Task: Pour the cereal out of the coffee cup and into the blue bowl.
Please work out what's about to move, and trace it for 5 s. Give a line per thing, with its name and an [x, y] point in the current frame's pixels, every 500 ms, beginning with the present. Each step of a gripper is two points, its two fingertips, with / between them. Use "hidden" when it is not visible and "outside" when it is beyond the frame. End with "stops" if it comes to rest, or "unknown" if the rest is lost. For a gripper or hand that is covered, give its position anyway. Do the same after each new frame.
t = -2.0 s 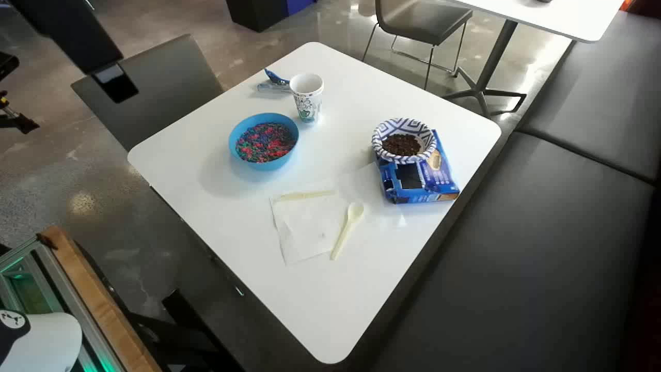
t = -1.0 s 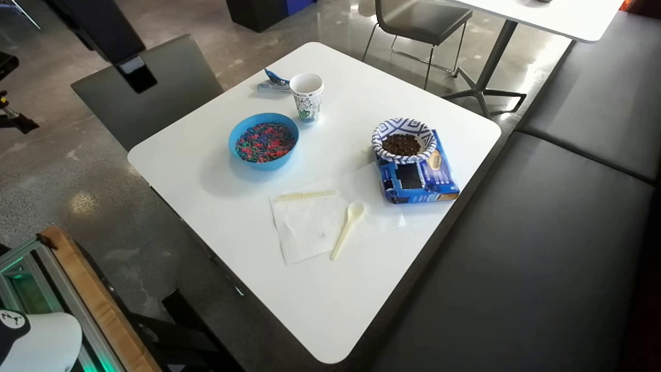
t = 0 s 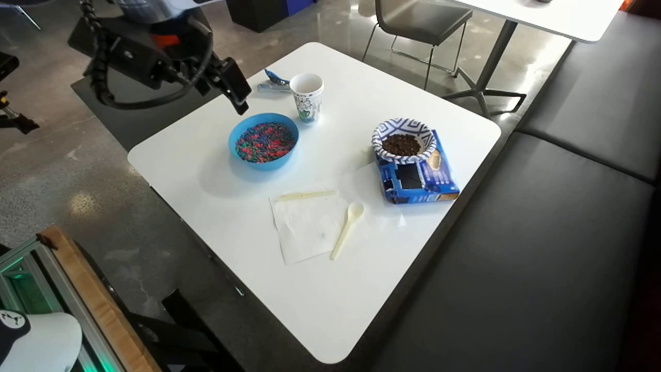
white patterned paper coffee cup: [307, 98] [307, 98] [307, 98] [307, 98] [307, 98] [307, 98] [307, 98] [309, 99] [308, 97] [287, 91] [262, 83]
gripper: [244, 111]/[208, 95] [258, 117]/[223, 103] [263, 98]/[226, 90] [276, 75]/[239, 79] [292, 72]/[257, 83] [308, 75]/[277, 89] [309, 75]/[280, 88] [303, 88]/[291, 94] [295, 94]/[293, 95] [285, 64]/[283, 64] [240, 56]/[238, 56]

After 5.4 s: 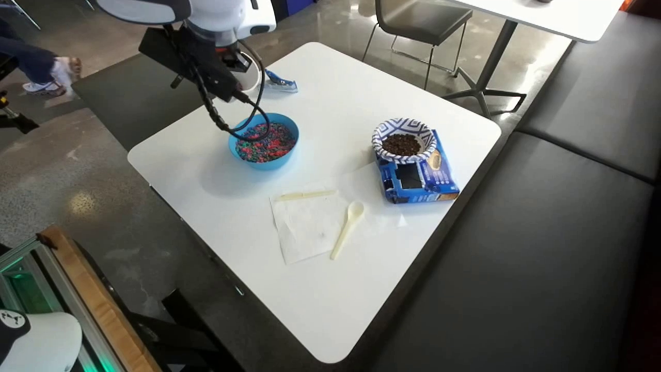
white patterned paper coffee cup: [243, 77] hidden hidden hidden hidden hidden hidden hidden hidden hidden [222, 13]
gripper: [220, 68]/[218, 67] [222, 83]/[220, 82] [220, 84]/[218, 83] [232, 76]/[230, 74] [229, 63]/[228, 62] [234, 62]/[233, 60] [232, 56]/[230, 55] [232, 54]/[231, 52] [228, 47]/[227, 46] outside outside

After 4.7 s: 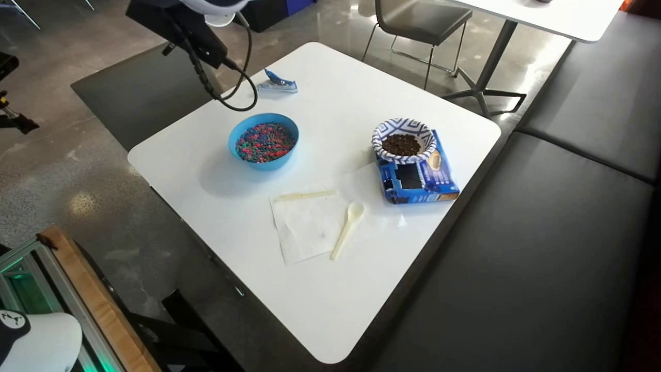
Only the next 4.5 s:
white patterned paper coffee cup: [218, 8] [226, 18] [245, 35] [263, 35] [282, 35] [299, 36] [295, 49] [295, 67] [294, 83] [294, 87]
gripper: outside [202, 11]/[200, 10] [227, 27]/[225, 26] [238, 48]/[237, 49] [281, 50]/[280, 51] [281, 37]/[280, 38] [280, 47]/[278, 48] [281, 64]/[280, 65] [281, 76]/[279, 77] [287, 58]/[269, 65]

